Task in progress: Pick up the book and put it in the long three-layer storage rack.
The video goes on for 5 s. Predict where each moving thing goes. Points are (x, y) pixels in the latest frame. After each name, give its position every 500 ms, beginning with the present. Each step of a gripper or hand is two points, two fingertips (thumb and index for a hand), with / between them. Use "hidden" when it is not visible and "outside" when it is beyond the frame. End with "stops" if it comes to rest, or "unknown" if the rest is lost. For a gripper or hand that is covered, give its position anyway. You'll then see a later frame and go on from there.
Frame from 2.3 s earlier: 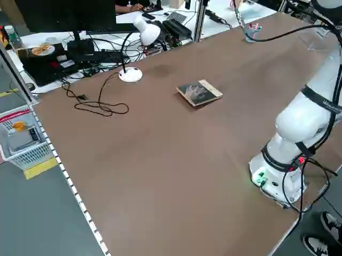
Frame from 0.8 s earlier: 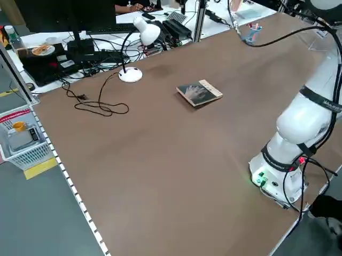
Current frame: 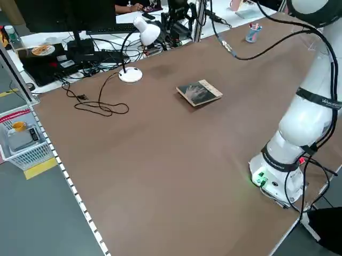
black robot gripper: (172, 30)/(165, 27) (169, 47)/(161, 44) (166, 65)/(157, 61) (167, 74)/(157, 71) (168, 82)/(159, 81) (173, 89)/(163, 90) (175, 92)/(165, 94) (176, 94)/(167, 97) (177, 96)/(169, 99) (178, 95)/(171, 99) (180, 94)/(172, 98)

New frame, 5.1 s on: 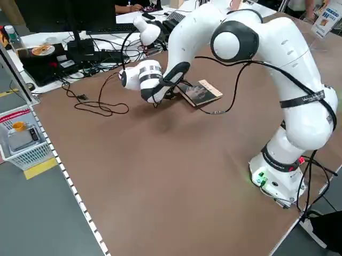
dark-covered book: (199, 93) (199, 93) (199, 93) (199, 93) (200, 93) (201, 92) (201, 92) (202, 91) (202, 86) hidden hidden
black robot gripper: (180, 94)/(173, 98) (182, 93)/(175, 98) (184, 92)/(178, 97) (185, 92)/(180, 96) (186, 91)/(182, 96) (187, 90)/(184, 95) (188, 89)/(186, 94) (188, 87)/(187, 91) (189, 81)/(188, 85) (198, 63)/(197, 66) (207, 44)/(206, 48)

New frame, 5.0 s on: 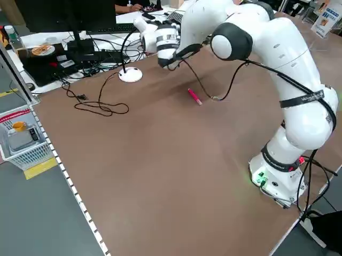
black robot gripper: (207, 44)/(206, 48) (217, 38)/(216, 42) (232, 34)/(231, 38) (251, 31)/(250, 35) (270, 29)/(268, 33) (278, 27)/(276, 31) (286, 25)/(285, 29) (293, 23)/(291, 27) stops

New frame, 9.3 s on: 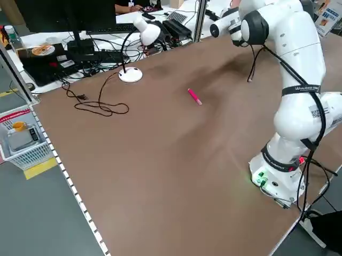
black robot gripper: (296, 23)/(293, 30) (295, 23)/(292, 30) (294, 23)/(291, 30) (292, 23)/(290, 30) (290, 22)/(287, 29) (275, 21)/(271, 26) (256, 20)/(251, 23) (238, 19)/(232, 20) (222, 19)/(217, 19) (207, 18)/(201, 17) (194, 18)/(189, 16)

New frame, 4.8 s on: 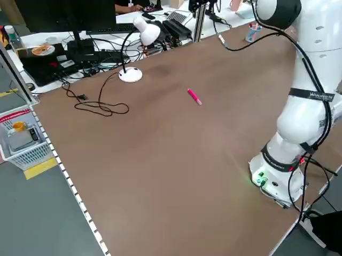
black robot gripper: (197, 18)/(192, 15) (190, 19)/(184, 16) (182, 20)/(176, 18) (178, 21)/(173, 18) (181, 20)/(177, 17) (185, 18)/(182, 16) (187, 17)/(184, 16) (188, 16)/(186, 16) stops
seated person's hand: (141, 6)/(143, 8) (141, 6)/(143, 8) (141, 6)/(143, 8) (141, 6)/(143, 8) outside outside outside (145, 2)/(148, 3) (144, 4)/(147, 4) (142, 6)/(145, 7) (142, 6)/(145, 7)

